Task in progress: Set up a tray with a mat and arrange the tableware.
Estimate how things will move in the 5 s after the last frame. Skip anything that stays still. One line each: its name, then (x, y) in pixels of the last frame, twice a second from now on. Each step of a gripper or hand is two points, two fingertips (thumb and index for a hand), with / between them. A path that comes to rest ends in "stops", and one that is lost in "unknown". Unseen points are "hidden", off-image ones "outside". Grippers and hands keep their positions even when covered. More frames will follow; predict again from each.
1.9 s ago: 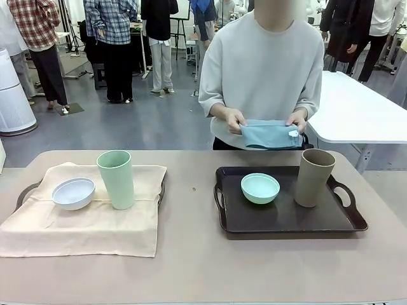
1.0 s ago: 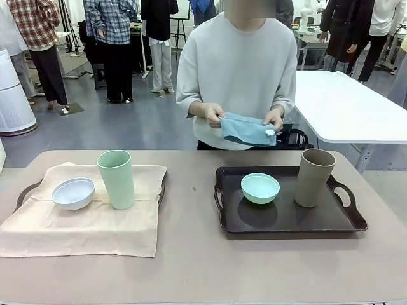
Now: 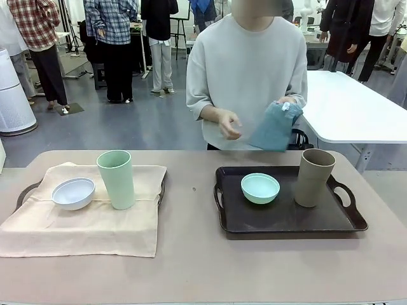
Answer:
blue cloth mat: (275, 128) (272, 131) (269, 134) (266, 136) (265, 136) (264, 135) (268, 142) (270, 134) (267, 134) (248, 115) (248, 110)
hand on the left: (241, 125)/(240, 135) (249, 120)/(247, 129) (256, 116)/(253, 123) (262, 112)/(258, 118) (260, 114)/(256, 119) (255, 116)/(251, 121) (232, 119)/(227, 123) (220, 122)/(216, 126) (223, 119)/(219, 124) (236, 73)/(233, 79) (251, 60)/(247, 66)
hand on the right: (278, 102)/(287, 105) (274, 105)/(281, 109) (269, 108)/(275, 113) (266, 111)/(270, 116) (265, 109)/(271, 114) (275, 112)/(283, 117) (298, 116)/(307, 119) (317, 118)/(324, 122) (308, 127)/(315, 132) (284, 133)/(288, 138) (273, 112)/(273, 118)
robot's left gripper: outside outside (44, 92)/(26, 122) (113, 127)/(84, 146) (135, 139)/(105, 153) (137, 140)/(107, 154) (190, 142)/(160, 148) (217, 150)/(188, 151) (235, 157)/(207, 158) (236, 157)/(208, 157) (236, 165)/(209, 163)
robot's right gripper: outside outside outside outside outside outside (389, 156)/outside (382, 147)/(403, 157) (364, 148)/(377, 162) (363, 149)/(376, 163) (350, 151)/(362, 165)

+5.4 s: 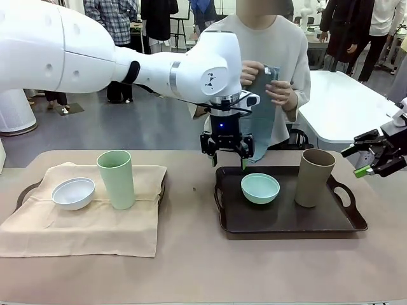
mint green bowl: (260, 188) (260, 188) (260, 188) (260, 188) (260, 188) (260, 188) (260, 188) (260, 188) (261, 186) (263, 182) (272, 144)
tall brown cup: (314, 177) (314, 177) (314, 177) (314, 177) (314, 177) (313, 177) (309, 177) (306, 177) (307, 175) (310, 172) (345, 118)
blue cloth mat: (259, 112) (264, 119) (265, 124) (262, 127) (264, 129) (264, 131) (263, 124) (259, 123) (261, 122) (270, 118) (265, 97)
hand on the left: (263, 67)/(258, 72) (263, 87)/(257, 92) (263, 96)/(257, 102) (264, 100)/(257, 106) (257, 107)/(251, 113) (248, 114)/(243, 119) (236, 113)/(233, 118) (249, 99)/(246, 104) (247, 93)/(243, 98) (226, 97)/(222, 102) (205, 58)/(206, 63)
hand on the right: (272, 82)/(266, 86) (273, 88)/(272, 94) (270, 96)/(272, 103) (269, 99)/(270, 106) (273, 102)/(276, 108) (277, 105)/(282, 110) (289, 93)/(290, 99) (279, 90)/(278, 97) (283, 94)/(286, 98) (305, 96)/(317, 97) (325, 53)/(324, 58)
robot's left gripper: (243, 168)/(216, 166) (259, 177)/(233, 174) (256, 182)/(230, 177) (256, 182)/(230, 178) (255, 186)/(229, 181) (259, 184)/(233, 181) (259, 187)/(234, 186) (256, 185)/(239, 185) (250, 184)/(246, 184) (246, 183)/(245, 183) (252, 147)/(251, 147)
robot's right gripper: (344, 156)/(356, 175) (333, 167)/(346, 187) (324, 172)/(337, 191) (322, 173)/(334, 191) (315, 173)/(323, 190) (308, 177)/(317, 193) (299, 179)/(308, 195) (295, 182)/(302, 197) (296, 190)/(297, 192) (298, 177)/(306, 192) (328, 124)/(336, 142)

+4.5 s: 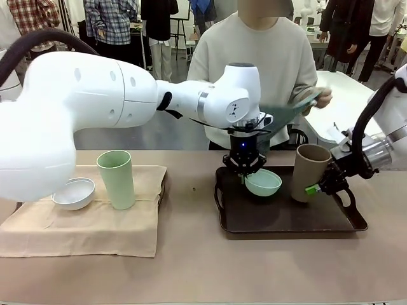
mint green bowl: (263, 182) (272, 144) (276, 130) (275, 133) (275, 132) (275, 132) (275, 132) (275, 132) (275, 132) (275, 132) (276, 140)
tall brown cup: (310, 172) (345, 118) (357, 101) (359, 100) (359, 100) (359, 100) (359, 100) (359, 100) (359, 100) (359, 100) (355, 109)
blue cloth mat: (270, 118) (265, 97) (262, 98) (261, 97) (266, 113) (275, 148) (283, 183) (291, 206) stops
hand on the left: (226, 97)/(222, 102) (205, 58)/(206, 63) (202, 61)/(204, 66) (200, 57)/(201, 62) (206, 79)/(208, 85) (215, 134)/(215, 141) (223, 189)/(222, 197) (221, 185)/(215, 197) (218, 169)/(212, 178) (216, 156)/(212, 161) (211, 150)/(206, 154)
hand on the right: (305, 96)/(317, 97) (325, 53)/(324, 58) (325, 51)/(324, 56) (326, 46)/(325, 52) (338, 71)/(337, 77) (359, 129)/(361, 136) (380, 187)/(384, 194) (354, 185)/(363, 194) (331, 169)/(339, 175) (304, 155)/(310, 159) (282, 148)/(285, 154)
robot's left gripper: (246, 183)/(245, 183) (252, 147)/(251, 147) (255, 131)/(254, 131) stops
robot's right gripper: (298, 177)/(306, 192) (328, 124)/(336, 142) (340, 110)/(350, 128) stops

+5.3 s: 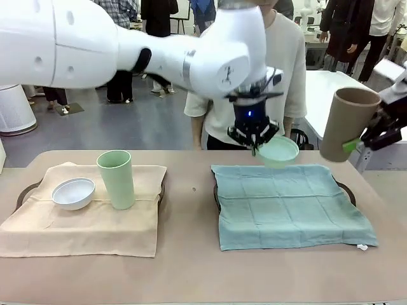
mint green bowl: (277, 152) (272, 179) (269, 181) (266, 185) (265, 188) (263, 190) stops
tall brown cup: (348, 123) (331, 154) (329, 158) (328, 167) (324, 173) (319, 178) stops
hand on the left: (202, 151)/(199, 156) (211, 151)/(208, 158) (211, 151)/(208, 158) (206, 152)/(203, 158) (202, 152)/(198, 158) (197, 152)/(193, 158) stops
hand on the right: (282, 149)/(285, 155) (288, 151)/(291, 156) (284, 151)/(287, 156) (278, 151)/(281, 156) (271, 151)/(274, 157) (263, 151)/(267, 157) stops
robot's left gripper: (257, 153)/(256, 154) (254, 181)/(252, 181) (252, 181)/(250, 181) (248, 187)/(247, 187) (248, 190)/(247, 190) (247, 192)/(246, 192) (254, 190)/(236, 190) (258, 182)/(233, 183) (253, 160)/(222, 162) (236, 136)/(203, 134) (226, 130)/(192, 126)
robot's right gripper: (331, 133)/(343, 149) (316, 161)/(328, 176) (316, 163)/(327, 178) (315, 176)/(327, 191) (307, 183)/(319, 198) (305, 184)/(317, 200) (307, 181)/(322, 200) (329, 177)/(341, 193) (359, 156)/(365, 168) (376, 138)/(356, 146) (364, 125)/(336, 127)

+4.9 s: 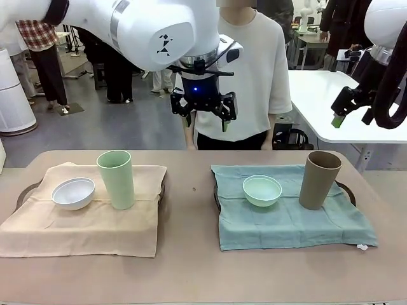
robot's left gripper: (224, 129)/(191, 125) (227, 131)/(194, 127) (227, 131)/(194, 126) (220, 133)/(187, 130) (164, 148)/(133, 145) (130, 146)/(98, 142) (93, 148)/(71, 152) (39, 148)/(24, 164) (24, 153)/(9, 172) (4, 144)/outside outside
robot's right gripper: (364, 124)/(336, 126) (364, 127)/(336, 131) (365, 127)/(338, 131) (380, 144)/(352, 146) outside/(382, 176) outside/(381, 174) outside/(405, 171) outside outside outside outside

